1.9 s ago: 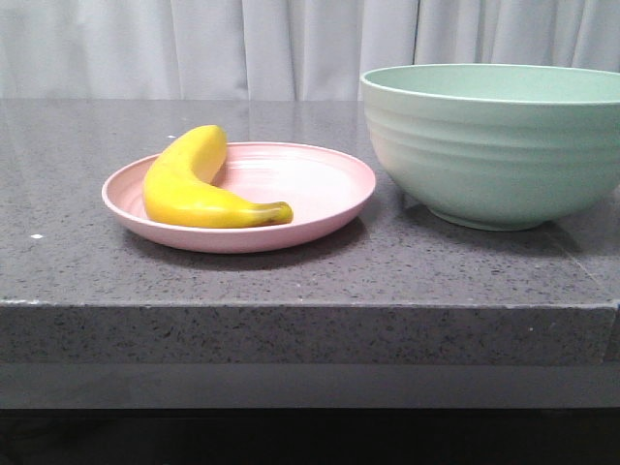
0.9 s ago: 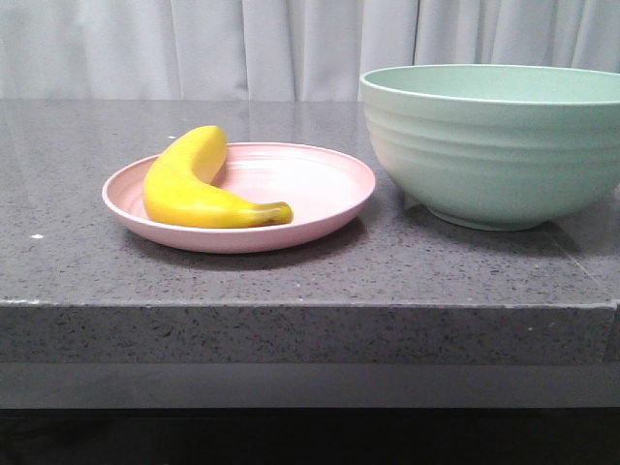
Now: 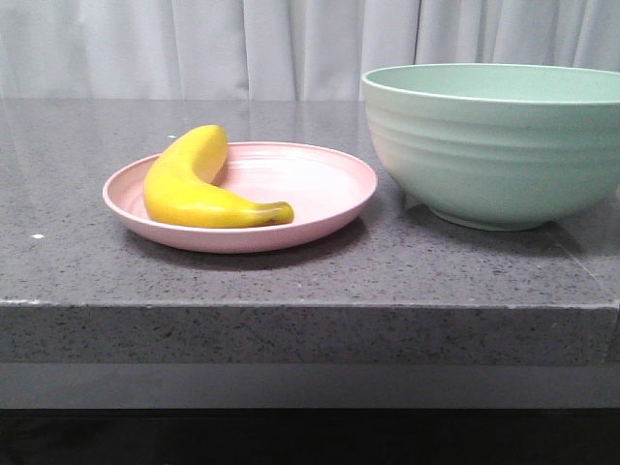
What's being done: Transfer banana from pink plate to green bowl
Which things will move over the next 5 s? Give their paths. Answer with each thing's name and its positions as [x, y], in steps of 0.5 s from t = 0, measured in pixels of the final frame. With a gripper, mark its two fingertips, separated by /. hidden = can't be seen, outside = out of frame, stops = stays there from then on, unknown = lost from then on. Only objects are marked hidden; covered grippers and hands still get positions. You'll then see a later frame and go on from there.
yellow banana: [200, 184] [200, 184] [200, 184] [200, 184] [202, 185] [203, 184] [219, 46] hidden hidden hidden [513, 41]
robot's left gripper: outside outside outside [62, 75]/[125, 71] [137, 181]/[195, 178] [160, 191]/[202, 189] [193, 74]/[226, 69] outside outside outside outside

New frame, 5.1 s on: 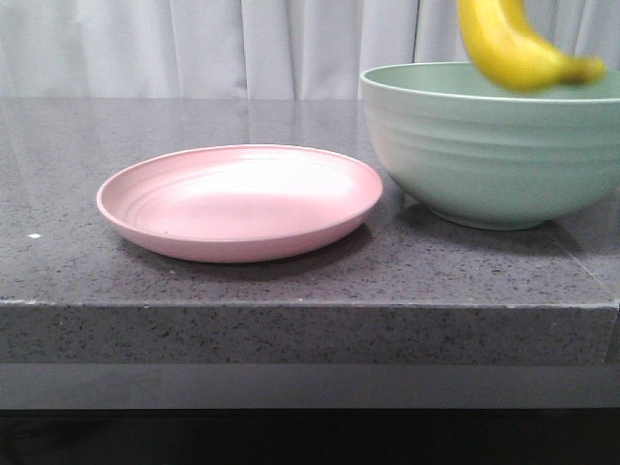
yellow banana: [513, 41] [483, 86] [471, 108] stops
robot's right gripper: outside outside/[494, 4] outside outside outside outside outside stops

